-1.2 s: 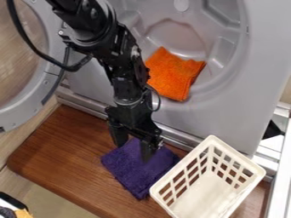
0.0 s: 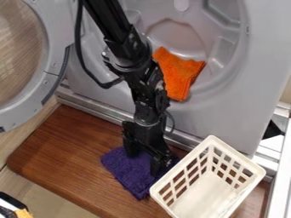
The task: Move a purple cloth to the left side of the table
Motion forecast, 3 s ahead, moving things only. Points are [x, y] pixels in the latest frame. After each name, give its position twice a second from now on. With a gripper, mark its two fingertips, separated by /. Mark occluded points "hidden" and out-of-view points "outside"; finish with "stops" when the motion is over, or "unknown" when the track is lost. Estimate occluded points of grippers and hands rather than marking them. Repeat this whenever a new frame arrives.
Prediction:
purple cloth: [140, 166] [128, 160] [117, 154] [105, 148] [89, 149] [83, 149] [83, 150]
black robot gripper: [131, 156]/[156, 176] [119, 151]/[143, 169] [107, 146]/[131, 162] [96, 142]/[119, 155] [80, 142]/[103, 154] [75, 145]/[98, 156] [73, 146]/[96, 157]

